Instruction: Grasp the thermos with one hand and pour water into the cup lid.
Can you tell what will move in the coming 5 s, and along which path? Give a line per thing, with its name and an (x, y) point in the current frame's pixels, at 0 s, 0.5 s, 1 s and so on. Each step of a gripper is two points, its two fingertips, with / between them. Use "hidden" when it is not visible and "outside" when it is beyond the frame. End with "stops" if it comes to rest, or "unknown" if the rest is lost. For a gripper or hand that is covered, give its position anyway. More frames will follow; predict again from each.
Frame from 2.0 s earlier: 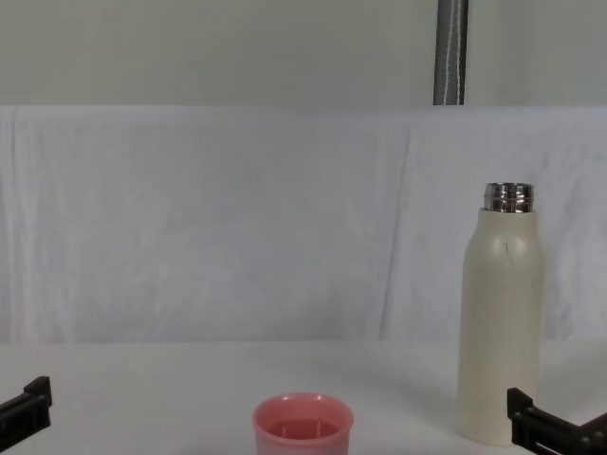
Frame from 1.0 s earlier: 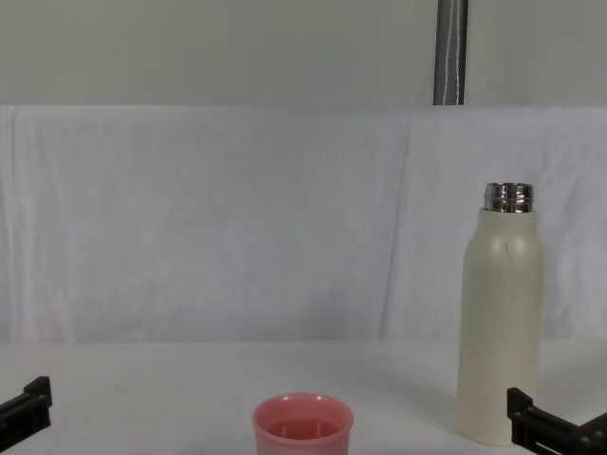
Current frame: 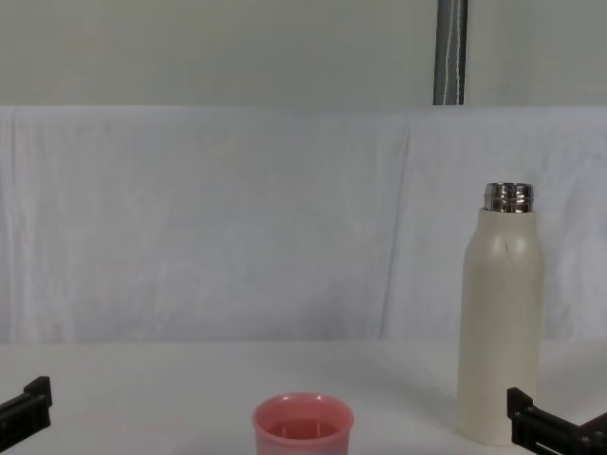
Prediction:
robot's right gripper: (509, 389)/outside (509, 389)/outside (509, 389)/outside (509, 386)/outside (499, 358)/(591, 343) (493, 350)/(576, 336) (496, 348)/(575, 335) (489, 362)/(563, 350) (475, 377)/(547, 367) (475, 365)/(546, 357) (474, 349)/(543, 343)

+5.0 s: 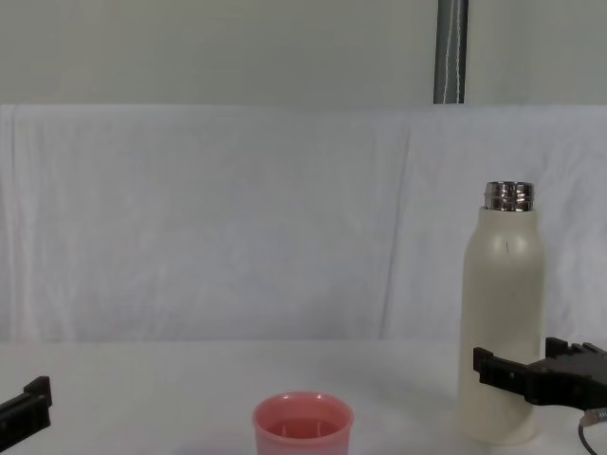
cream thermos bottle: (502, 320) (502, 320) (502, 320) (502, 320) (502, 320) (502, 320) (502, 320) (503, 315) (508, 287) (530, 243) (552, 231)
robot's right gripper: (474, 349)/(543, 343) (466, 341)/(534, 336) (462, 340)/(528, 336) (455, 336)/(520, 333) (452, 334)/(517, 331) (454, 335)/(517, 332) (455, 335)/(517, 332) (455, 335)/(517, 332) (460, 302)/(522, 298) (481, 265)/(545, 256) (505, 260)/(570, 240)

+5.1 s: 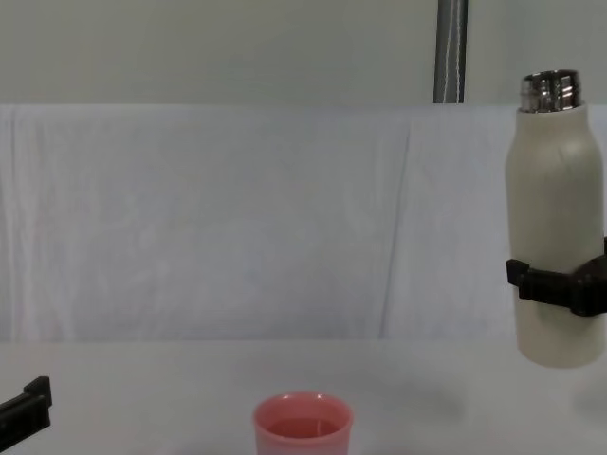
cream thermos bottle: (557, 228) (568, 251) (578, 262) (543, 307) (521, 318) (503, 329) (490, 331) (478, 331) (465, 337) (449, 337) (439, 341)
robot's right gripper: (508, 262)/(573, 239) (520, 294)/(587, 263) (535, 310)/(602, 267) (515, 366)/(568, 294) (502, 380)/(549, 303) (491, 385)/(533, 305) (483, 386)/(520, 304) (481, 383)/(510, 298) (469, 384)/(491, 297) (456, 381)/(476, 295) (451, 380)/(467, 294)

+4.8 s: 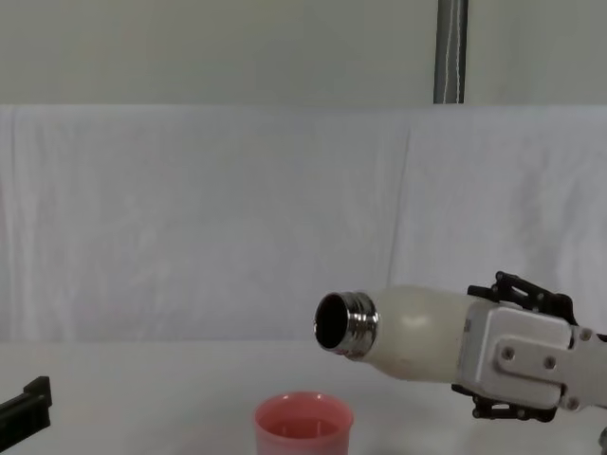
cream thermos bottle: (441, 336) (436, 349) (434, 353) (434, 348) (434, 344) (432, 342) (429, 338) stops
robot's right gripper: (451, 379)/(469, 293) (450, 389)/(465, 302) (451, 391)/(463, 304) (453, 382)/(463, 296) (451, 376)/(461, 290) (450, 373)/(458, 288) (448, 370)/(455, 284) (445, 364)/(452, 279) stops

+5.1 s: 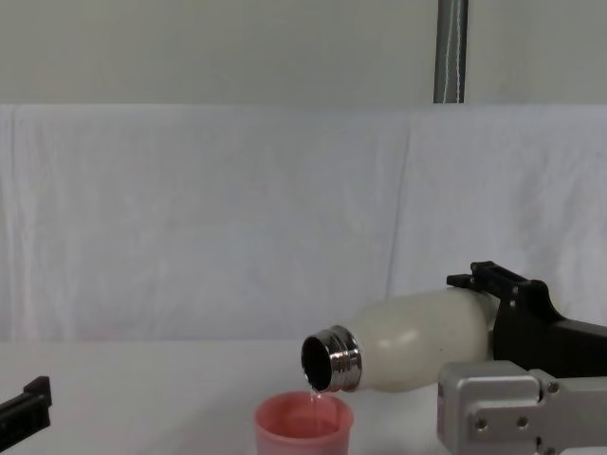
cream thermos bottle: (425, 337) (424, 337) (424, 336) (424, 334) (424, 331) (424, 328) (425, 329) (426, 331) (426, 332) (426, 329) (425, 322)
robot's right gripper: (445, 365)/(449, 281) (444, 364)/(448, 280) (444, 364)/(448, 279) (444, 359)/(449, 275) stops

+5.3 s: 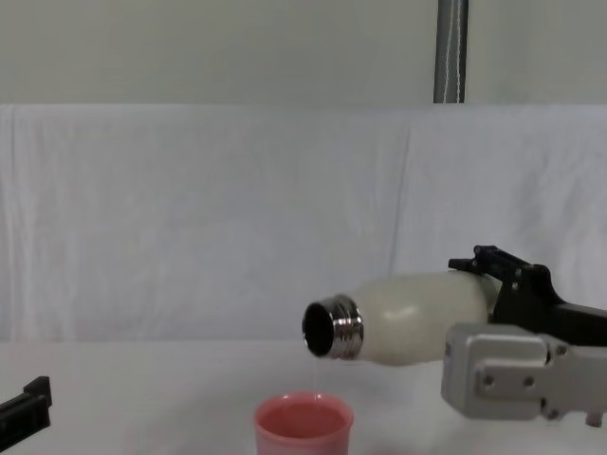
cream thermos bottle: (425, 318) (453, 273) (482, 236) (512, 224) (541, 226) (565, 248) (551, 279) (535, 301) (516, 301) (502, 306) (496, 311)
robot's right gripper: (440, 348)/(450, 264) (434, 324)/(466, 244) (451, 280)/(506, 226) (471, 259)/(534, 225) (492, 261)/(557, 240) (513, 274)/(579, 268) (501, 306)/(567, 302) (482, 321)/(545, 317) (467, 316)/(529, 311) (451, 322)/(513, 317) (449, 330)/(510, 324)

